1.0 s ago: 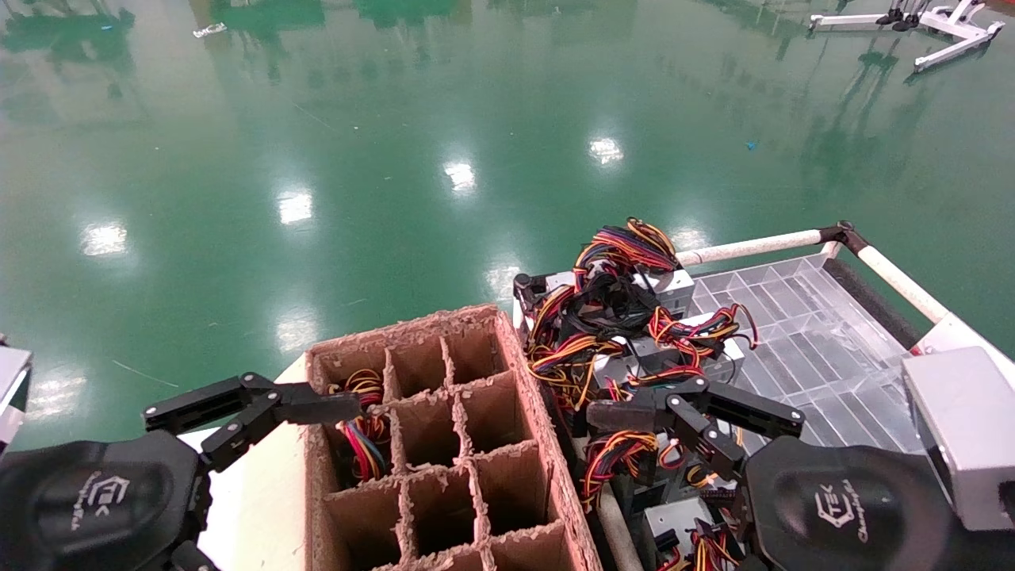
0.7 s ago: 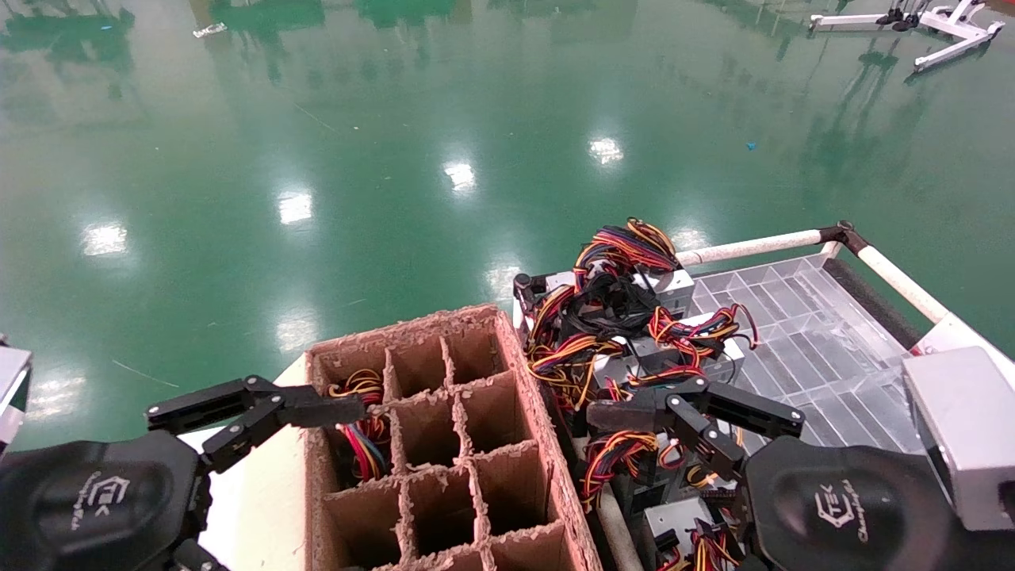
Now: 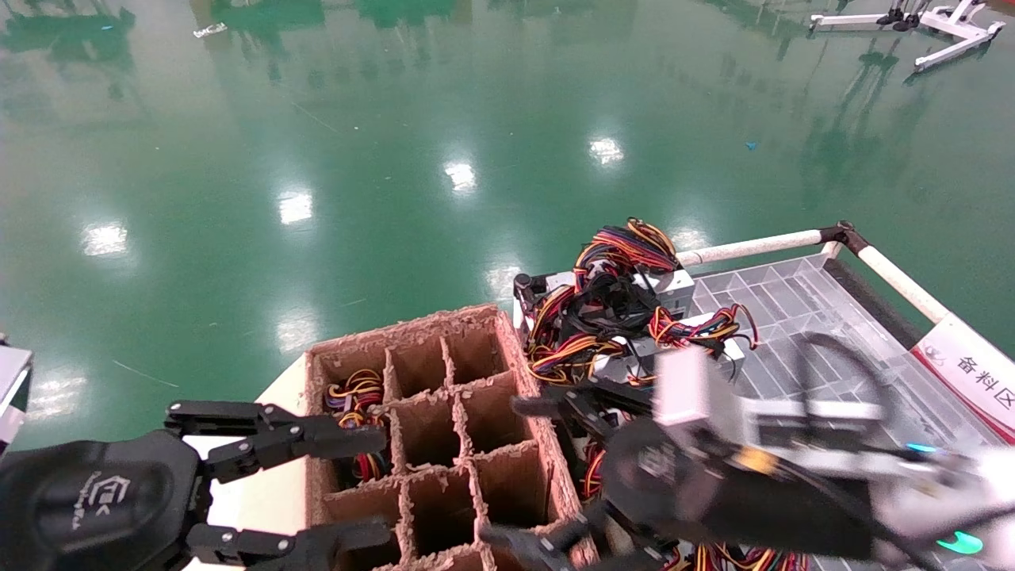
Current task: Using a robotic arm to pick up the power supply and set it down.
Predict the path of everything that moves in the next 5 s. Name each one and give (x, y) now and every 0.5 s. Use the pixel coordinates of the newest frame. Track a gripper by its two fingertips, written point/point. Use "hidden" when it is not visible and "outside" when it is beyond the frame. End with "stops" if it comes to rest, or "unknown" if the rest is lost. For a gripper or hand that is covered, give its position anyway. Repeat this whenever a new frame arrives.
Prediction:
gray power supply with colored cables: (363, 454) (363, 454) (363, 454) (363, 454) (363, 454) (363, 454) (363, 449) (367, 413) (436, 316) (655, 249) (803, 303)
robot's left gripper: (377, 535)/(376, 428) (387, 495)/(387, 458) (388, 480)/(388, 471) (388, 487)/(388, 465) (382, 519)/(381, 439) (365, 561)/(366, 412) outside/(358, 403) stops
robot's right gripper: (502, 533)/(521, 430) (396, 487)/(425, 408) (340, 473)/(374, 402) (331, 480)/(365, 417) (339, 473)/(364, 432) (349, 465)/(358, 450) (344, 434)/(347, 430) (357, 355)/(360, 352) (442, 205)/(444, 202) (707, 119)/(709, 116) (869, 166)/(872, 164)

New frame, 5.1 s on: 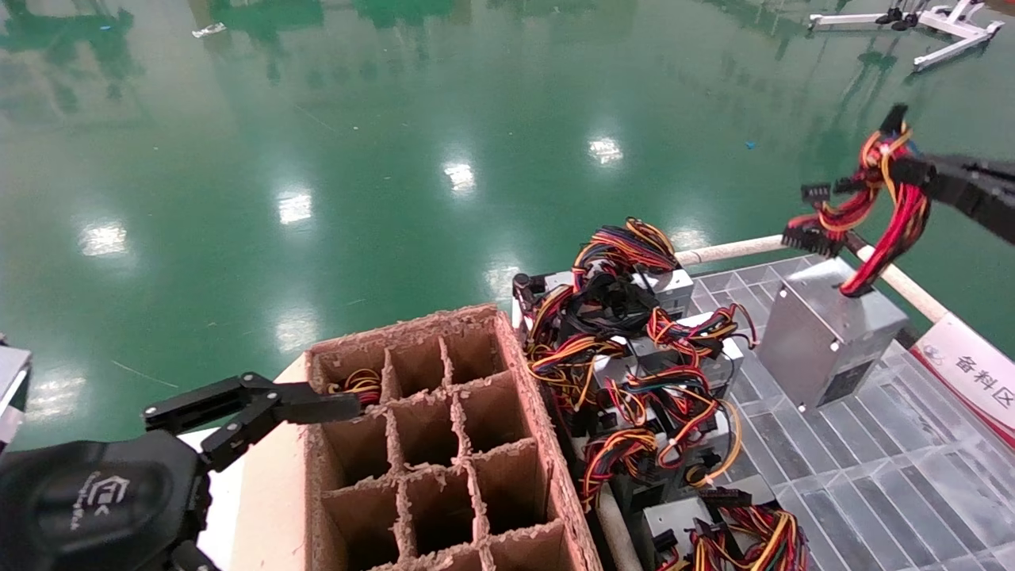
gray power supply with colored cables: (833, 314) (782, 365) (744, 381) (747, 388) (750, 395) (751, 402) (755, 406) (759, 409) stops
robot's right gripper: (874, 181)/(877, 178) (819, 251)/(821, 249) (772, 284)/(774, 283) (783, 311)/(784, 310) (798, 310)/(800, 310) (791, 315)/(793, 315) (814, 343)/(815, 343) (822, 357)/(824, 358) (839, 335)/(845, 336) (859, 296)/(867, 292) (798, 306)/(806, 281)

